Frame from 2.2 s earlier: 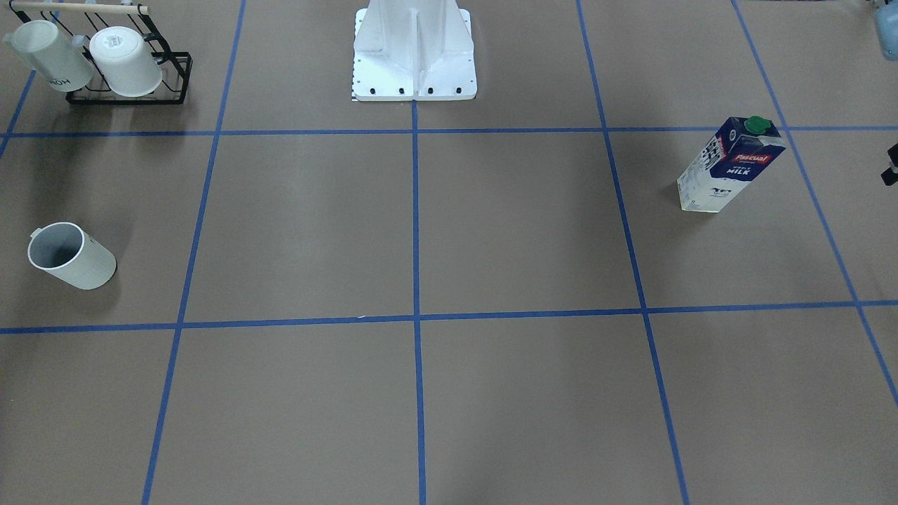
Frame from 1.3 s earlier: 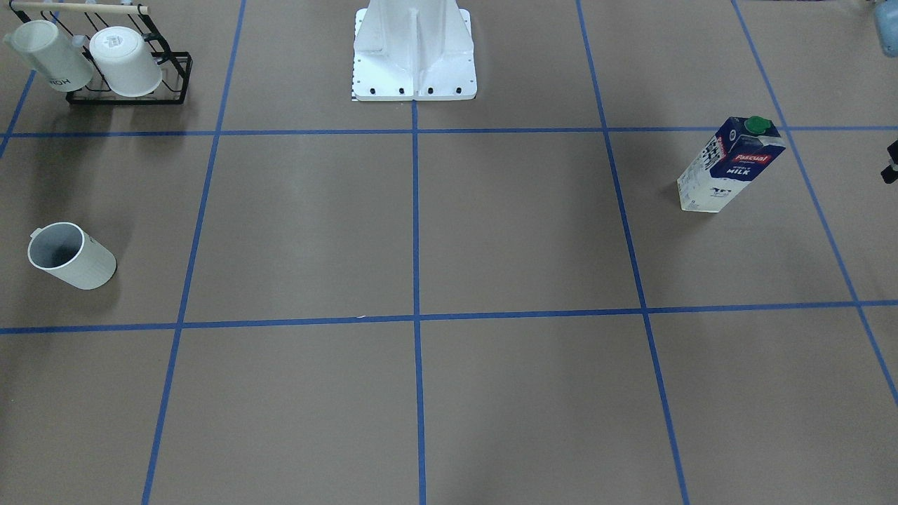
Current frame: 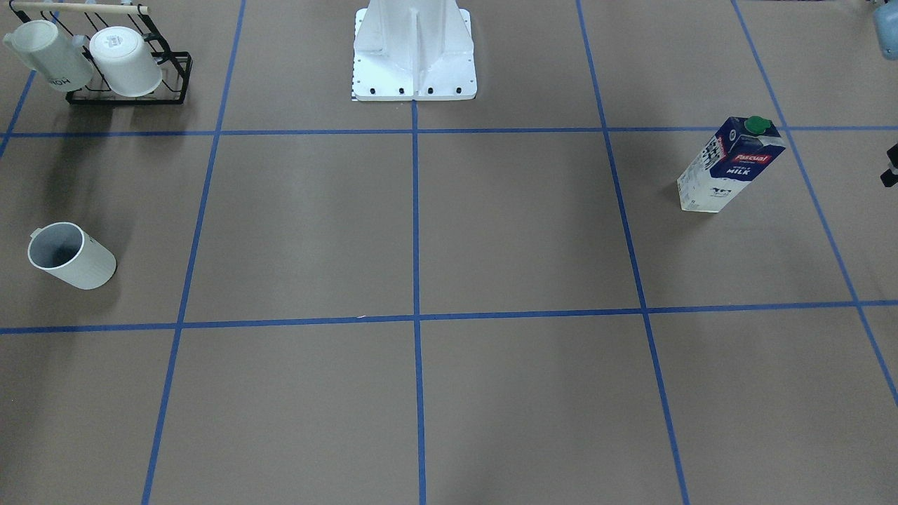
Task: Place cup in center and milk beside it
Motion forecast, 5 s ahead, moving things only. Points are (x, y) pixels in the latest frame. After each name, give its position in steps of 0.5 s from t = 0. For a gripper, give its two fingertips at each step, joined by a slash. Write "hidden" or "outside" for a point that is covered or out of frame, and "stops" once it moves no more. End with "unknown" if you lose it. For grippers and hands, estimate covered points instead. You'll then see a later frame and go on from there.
white mug with grey interior: (73, 255) (73, 255) (73, 255) (73, 256) (74, 260) (122, 256) (242, 241) (352, 227) (380, 230) (400, 231) (408, 231)
robot's right gripper: outside (17, 238)/outside (41, 245)/outside (54, 256)/outside (51, 260)/(12, 272) (64, 261)/(61, 262) (206, 242)/(204, 243) (330, 229)/(328, 229) (368, 229)/(365, 230) (377, 229)/(375, 229) (384, 229)/(381, 230)

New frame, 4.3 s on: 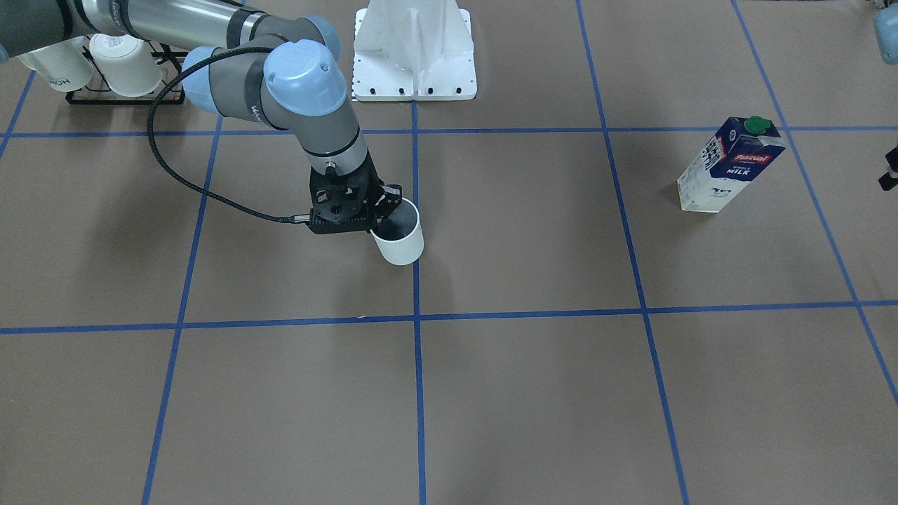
white mug with grey interior: (397, 231) (406, 230) (410, 233) stops
robot's left gripper: outside/(884, 187) outside/(884, 186) outside/(884, 186) outside/(884, 187) outside/(879, 190) (869, 173)/(821, 179) (801, 138)/(751, 136) (806, 135)/(751, 128) (805, 140)/(750, 132) (796, 143)/(744, 136) (794, 147)/(742, 141)
robot's right gripper: (374, 230)/(371, 230) (383, 229)/(380, 229) (388, 231)/(386, 231) (415, 230)/(388, 232) (395, 217)/(340, 221) (312, 223)/(256, 228) (290, 228)/(233, 233) (280, 231)/(223, 235) (228, 238)/(169, 245) (203, 240)/(143, 247) (201, 239)/(141, 247)

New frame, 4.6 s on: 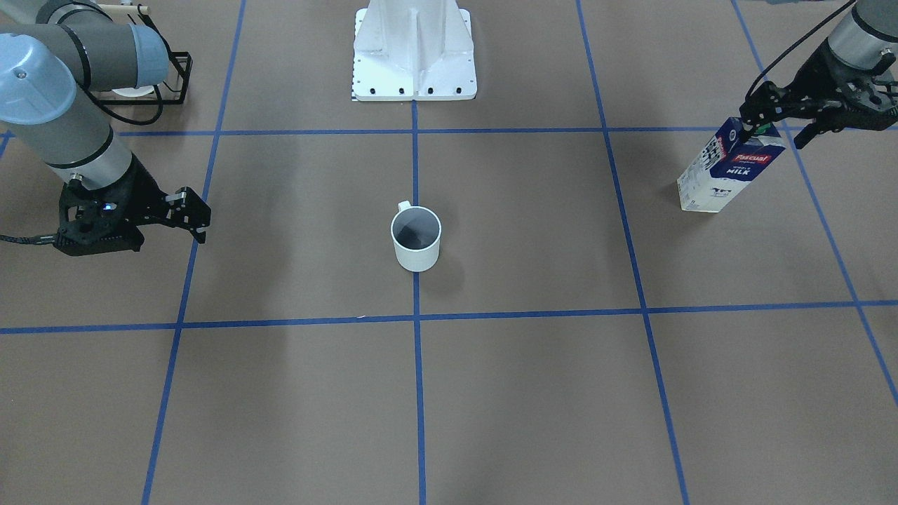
blue and white milk carton: (728, 166) (728, 166) (728, 166) (728, 166) (728, 166) (716, 167) (703, 169) (685, 173) (615, 196) (546, 218) (491, 237)
robot's left gripper: (796, 145)/(743, 138) (792, 146)/(741, 141) (788, 149)/(738, 145) (783, 151)/(733, 147) (773, 149)/(725, 144) (773, 149)/(730, 144) (767, 145)/(729, 141) (730, 153)/(691, 150) (634, 181)/(592, 183) (557, 202)/(514, 207) (519, 214)/(475, 219)
robot's right gripper: (202, 240)/(142, 247) (201, 240)/(141, 247) (201, 240)/(141, 247) (202, 240)/(142, 248) (203, 240)/(143, 247) (203, 240)/(144, 247) (189, 240)/(129, 247) (91, 239)/(27, 248) outside outside outside

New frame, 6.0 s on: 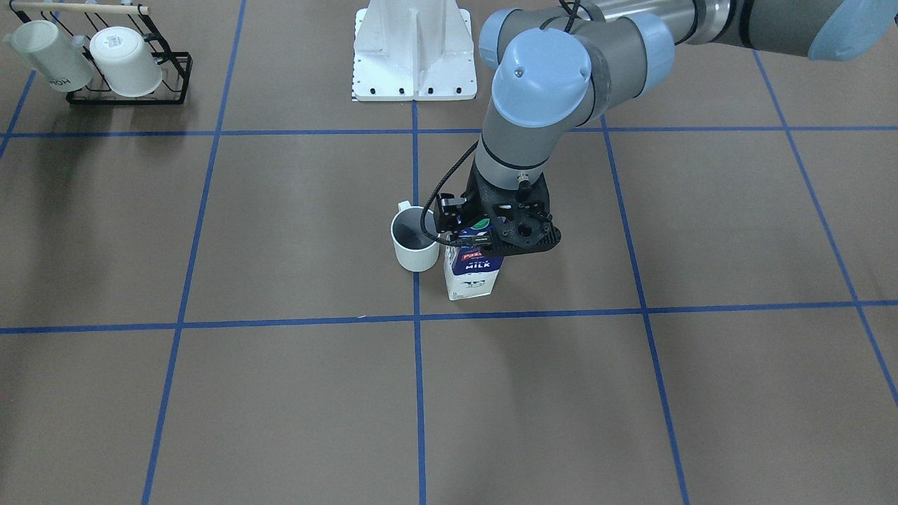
robot's left gripper: (502, 228)/(456, 232) (508, 216)/(450, 219) (602, 198)/(542, 198) (769, 207)/(705, 199) (858, 216)/(797, 206) outside/(847, 200) outside/(860, 192) outside/(861, 183) outside/(862, 178) stops

